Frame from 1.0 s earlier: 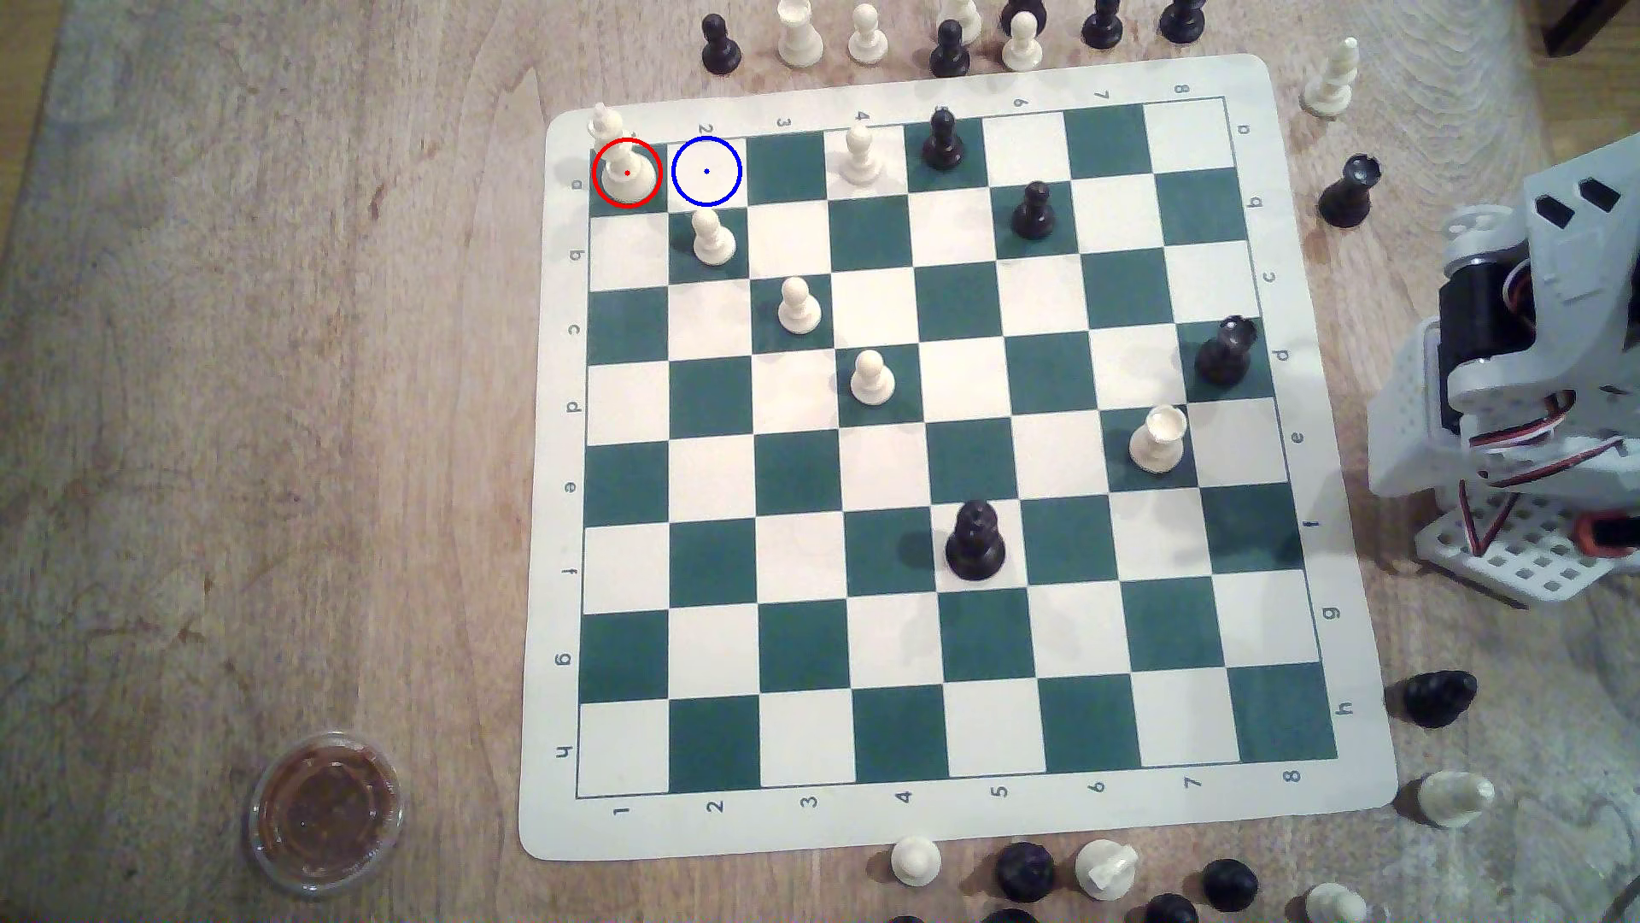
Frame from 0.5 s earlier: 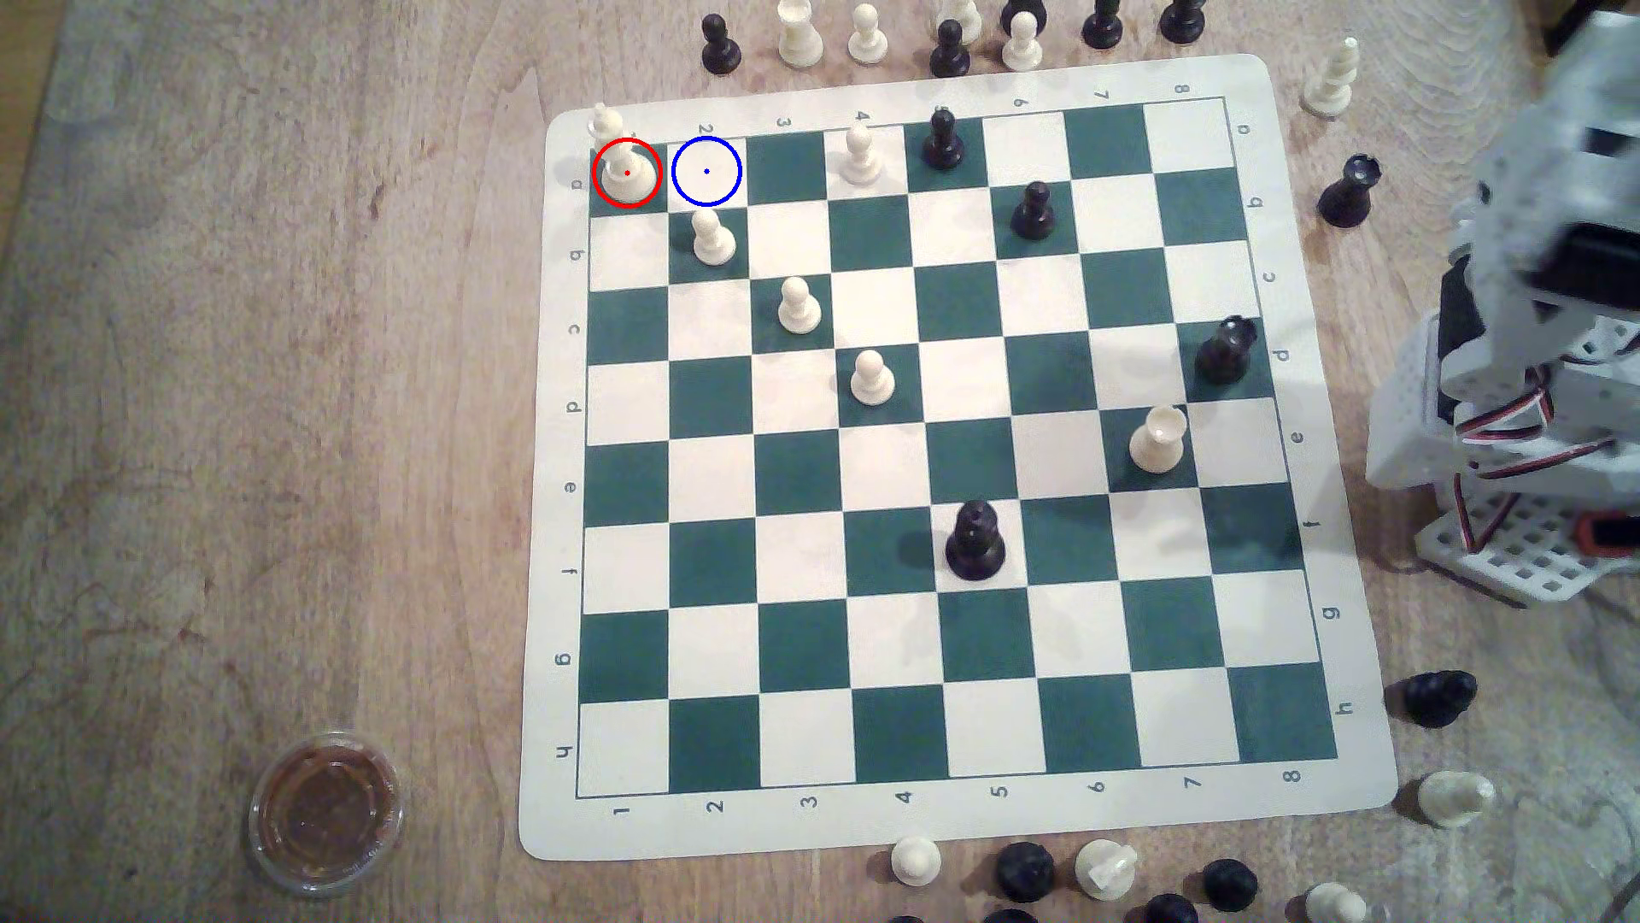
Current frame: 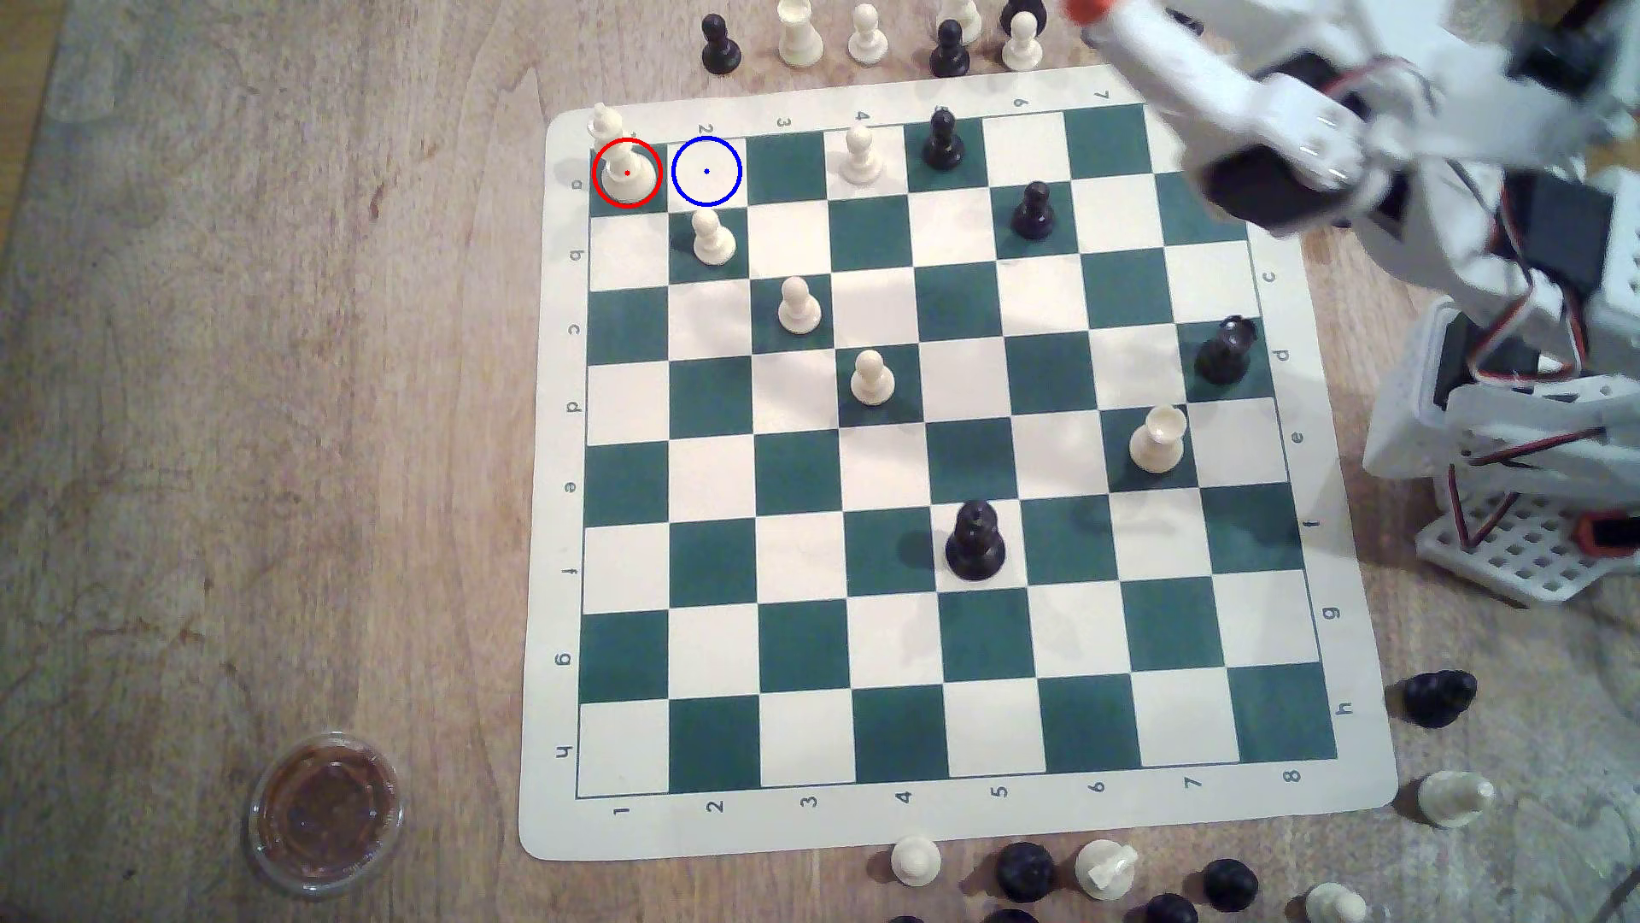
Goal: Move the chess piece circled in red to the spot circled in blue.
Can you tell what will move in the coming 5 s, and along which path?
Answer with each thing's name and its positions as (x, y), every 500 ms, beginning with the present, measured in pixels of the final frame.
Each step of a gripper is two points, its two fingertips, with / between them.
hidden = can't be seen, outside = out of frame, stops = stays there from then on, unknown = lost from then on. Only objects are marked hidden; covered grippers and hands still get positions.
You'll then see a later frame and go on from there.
gripper: (981, 19)/(981, 18) (778, 109)/(778, 108) (723, 109)/(747, 66) (635, 168)/(658, 118) (632, 177)/(652, 124) (650, 194)/(669, 145) (628, 166)/(648, 120) (617, 150)/(638, 107) (608, 140)/(617, 121) (596, 154)/(604, 136) (577, 114)/(586, 96)

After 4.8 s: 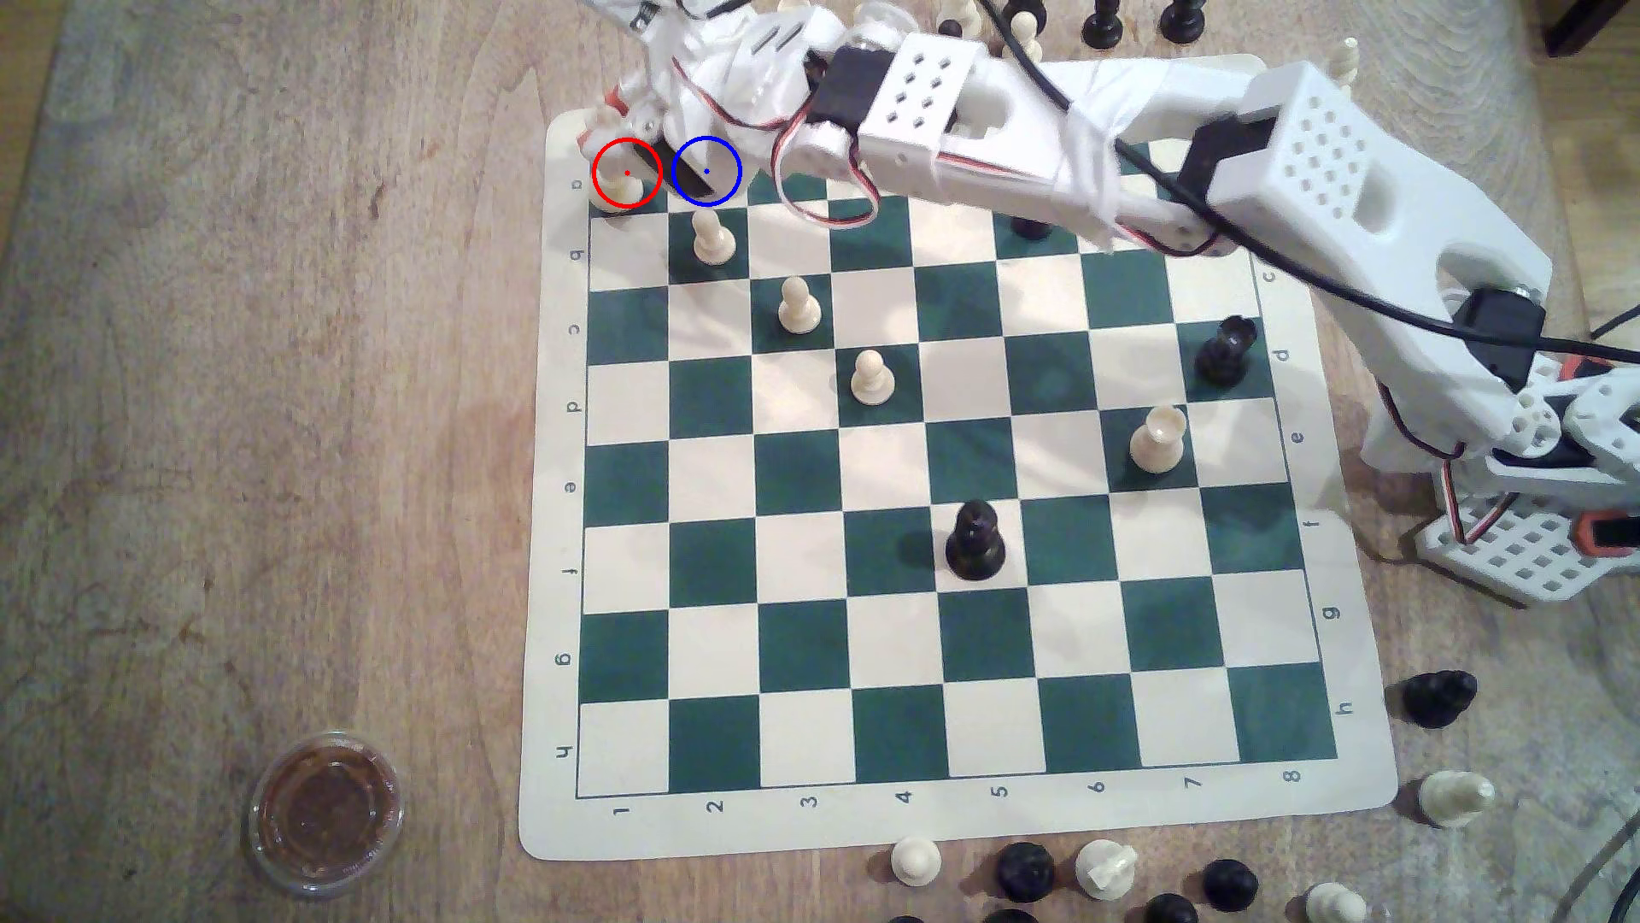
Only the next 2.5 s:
white chess king: (618, 156) (630, 130) (679, 134) (708, 142) stops
gripper: (595, 151)/(603, 134) (606, 116)/(614, 97) (698, 128)/(706, 110) (688, 132)/(695, 113) (681, 135)/(688, 116) (687, 145)/(694, 126)

